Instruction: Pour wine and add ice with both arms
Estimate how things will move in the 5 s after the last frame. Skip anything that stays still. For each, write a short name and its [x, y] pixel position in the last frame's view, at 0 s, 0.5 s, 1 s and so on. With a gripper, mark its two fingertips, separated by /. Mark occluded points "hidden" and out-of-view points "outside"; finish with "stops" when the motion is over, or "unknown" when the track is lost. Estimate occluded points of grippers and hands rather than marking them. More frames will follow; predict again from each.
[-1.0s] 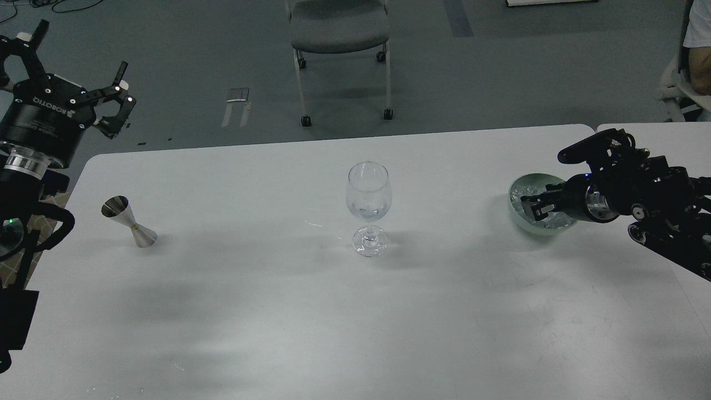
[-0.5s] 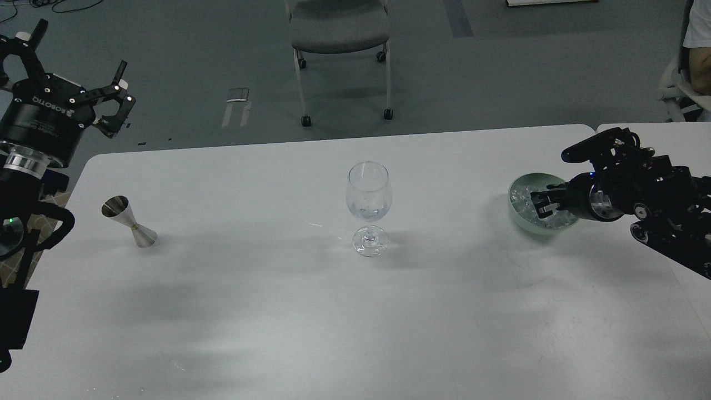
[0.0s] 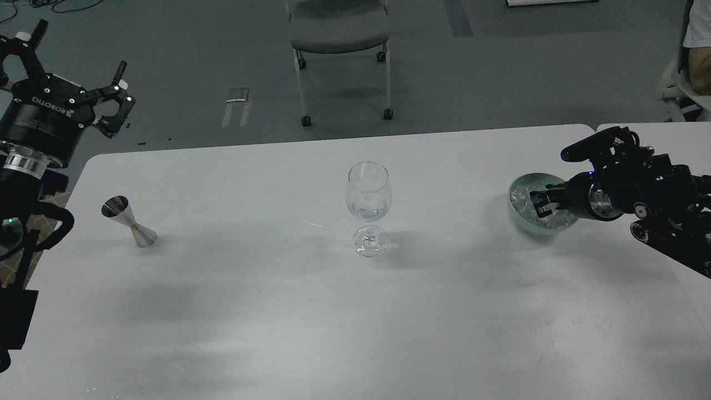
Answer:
clear ice cube: [534, 201] [494, 145] [455, 88] [392, 82] [358, 116] [363, 134] [366, 152] [366, 158] [369, 196] [370, 208] [370, 208]
robot's left gripper: [46, 25]/[118, 61] [43, 23]/[116, 61] [46, 24]/[118, 61] [31, 19]/[106, 57] [31, 21]/[105, 59] [35, 28]/[108, 65] [35, 29]/[108, 66] [35, 30]/[108, 67] [29, 28]/[103, 65] [29, 28]/[103, 65] [33, 35]/[106, 72]
robot's right gripper: [540, 198]/[540, 198] [549, 168]/[549, 168] [476, 80]/[476, 80] [364, 74]/[364, 74] [355, 130]/[355, 130] [362, 150]/[362, 150] [360, 158]/[360, 158] [357, 170]/[365, 163] [354, 172]/[369, 160] [348, 168]/[379, 145] outside

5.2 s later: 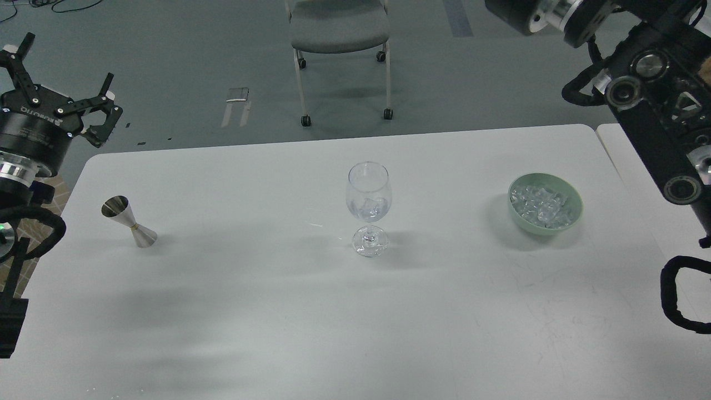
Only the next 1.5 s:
robot's left gripper: [34, 38]/[105, 73] [41, 23]/[108, 62] [34, 9]/[98, 50] [80, 19]/[133, 61]
robot's right gripper: outside outside outside/[530, 14] outside/[521, 29]

